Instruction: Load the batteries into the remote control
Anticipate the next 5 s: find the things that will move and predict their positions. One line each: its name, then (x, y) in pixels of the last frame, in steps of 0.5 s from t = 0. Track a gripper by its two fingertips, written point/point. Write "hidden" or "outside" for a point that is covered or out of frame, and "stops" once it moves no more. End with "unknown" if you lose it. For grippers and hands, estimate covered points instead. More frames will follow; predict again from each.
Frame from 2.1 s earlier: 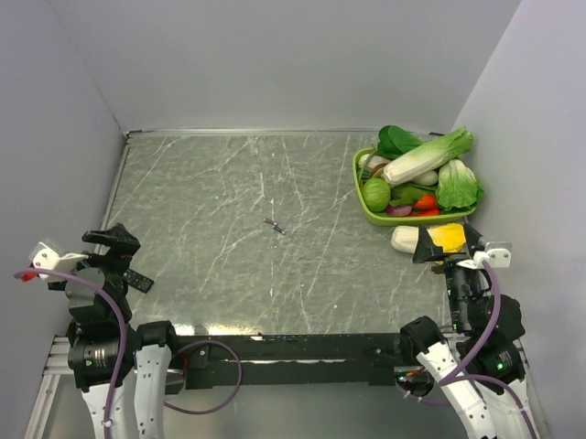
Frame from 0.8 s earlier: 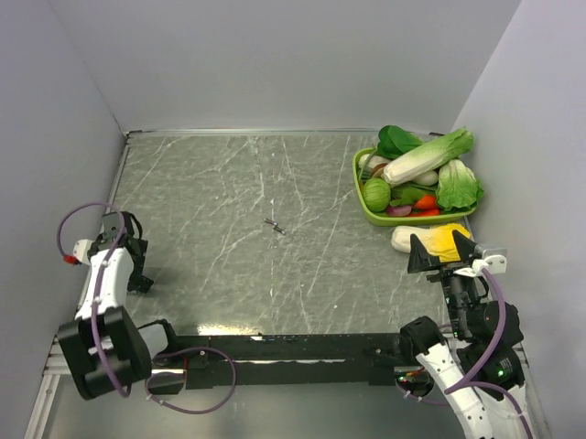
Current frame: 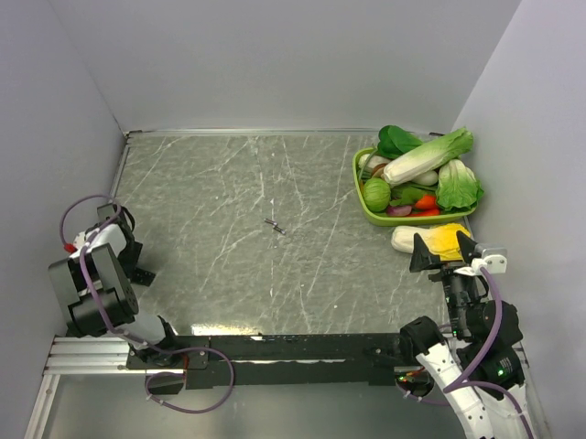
black remote control: (134, 273) (164, 258) (221, 259) (243, 266) (245, 268) (251, 265) (262, 258) (273, 252) (280, 245) (289, 228) (295, 204)
robot's left gripper: (127, 282)/(134, 263) (160, 264)/(169, 254) (224, 258)/(237, 255) (237, 271)/(255, 268) (239, 271)/(251, 268) (245, 261)/(258, 261) (258, 253)/(270, 257) (265, 257)/(276, 263) (264, 255)/(275, 262) (233, 227)/(261, 228) (242, 204)/(255, 183)
robot's right gripper: (416, 231)/(456, 229) (411, 233)/(449, 228) (373, 238)/(405, 225) (336, 250)/(359, 239) (330, 247)/(353, 240) (320, 239)/(344, 236) (293, 237)/(311, 246) (274, 235)/(288, 243) (279, 238)/(280, 239) (290, 216)/(292, 215) (297, 208)/(300, 203)

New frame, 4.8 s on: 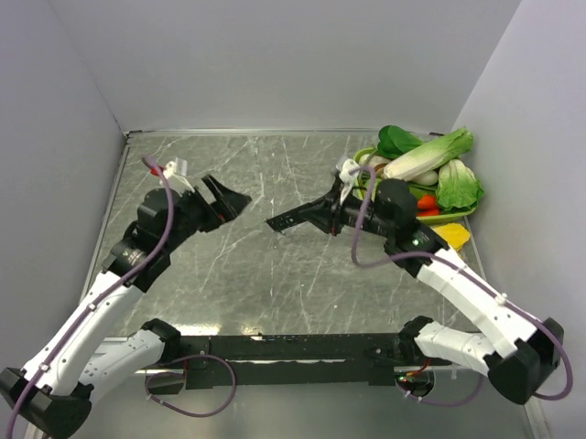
black remote control: (296, 216) (290, 197) (275, 198) (271, 203) (268, 199) (246, 194) (236, 205) (226, 217) stops
black battery cover: hidden hidden (286, 214) (280, 222) (277, 219) (256, 214) (246, 224) (238, 235) stops
robot's left gripper: (226, 209)/(249, 197) (257, 204)/(266, 179) (265, 189)/(271, 162) (269, 188)/(274, 170) (269, 181)/(270, 178) (245, 176)/(247, 173) (225, 194)/(227, 193) stops
robot's right gripper: (299, 211)/(302, 208) (294, 198)/(297, 193) (275, 205)/(277, 201) (268, 211)/(270, 207) (267, 211)/(268, 208) (269, 224)/(288, 190) (266, 238)/(290, 211) (245, 246)/(266, 228) (236, 237)/(255, 222) (225, 229)/(245, 212) (227, 227)/(243, 214)

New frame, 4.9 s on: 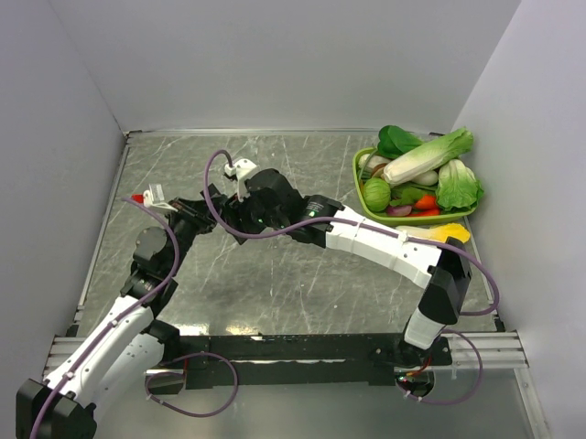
black remote control: (226, 215) (227, 215) (228, 215) (217, 204) (198, 192) (207, 215) (219, 233) (219, 236) (218, 238) (216, 242) (215, 244)
black battery cover: (239, 233) hidden hidden hidden hidden (305, 263) (306, 268) stops
robot's left gripper: (221, 196)/(223, 195) (220, 195)/(222, 193) (219, 196)/(220, 194) (220, 200)/(222, 199) (184, 170)/(186, 168) (201, 202)/(203, 201) (215, 216)/(217, 215) (216, 216)/(218, 215) (214, 220)/(216, 219) (211, 224)/(213, 223) (211, 226)/(213, 225)
robot's right gripper: (227, 227)/(243, 214) (227, 227)/(242, 215) (229, 230)/(240, 220) (234, 237)/(244, 227) (270, 277)/(279, 267) (296, 259)/(307, 253) (299, 268)/(311, 262) (294, 270)/(316, 258) (285, 240)/(303, 229) (276, 234)/(286, 227) (278, 232)/(284, 227)

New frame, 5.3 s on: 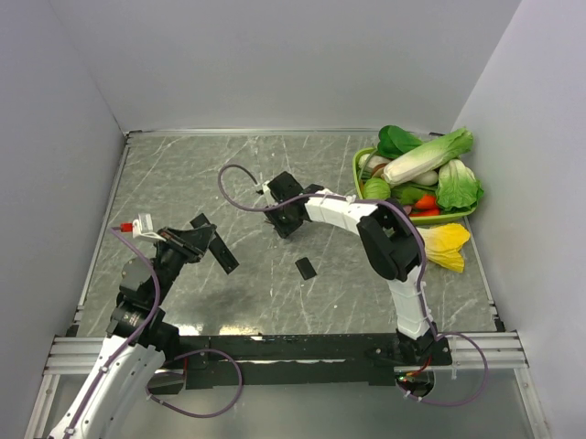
black remote control: (215, 244) (215, 244) (219, 242) (227, 239) (235, 232) stops
small battery: hidden hidden (281, 245) (278, 240) (269, 235) (254, 238) (251, 243) stops
robot's left gripper: (211, 225)/(213, 224) (211, 225)/(213, 225) (212, 224)/(214, 223) (226, 221)/(228, 220) (232, 214)/(234, 213) stops
robot's right gripper: (281, 236)/(286, 231) (280, 237)/(284, 233) (281, 241)/(283, 240) (285, 238)/(286, 237) (274, 243)/(275, 243) (258, 247)/(260, 246) stops

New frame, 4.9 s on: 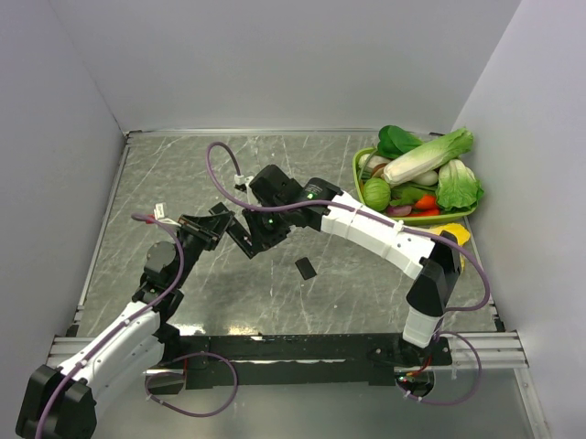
black remote control: (233, 230) (233, 230) (233, 230) (233, 230) (233, 230) (238, 230) (243, 231) (246, 233) stops
small battery: (247, 242) (247, 242) (247, 242) (246, 242) (246, 241) (251, 244) (255, 248) stops
robot's left gripper: (231, 213)/(232, 212) (229, 214)/(230, 212) (229, 214)/(229, 213) (229, 215)/(229, 213) (228, 215)/(229, 213) (234, 215)/(234, 213) (243, 212)/(243, 210) (247, 215)/(247, 214) (251, 216)/(251, 215) stops
robot's right gripper: (255, 250)/(257, 249) (254, 251)/(257, 249) (252, 252)/(258, 249) (251, 253)/(260, 247) (248, 251)/(263, 242) (252, 242)/(268, 223) (276, 247)/(283, 217) (273, 256)/(271, 237) (269, 262)/(265, 243) (265, 264)/(261, 245) (264, 264)/(260, 247)

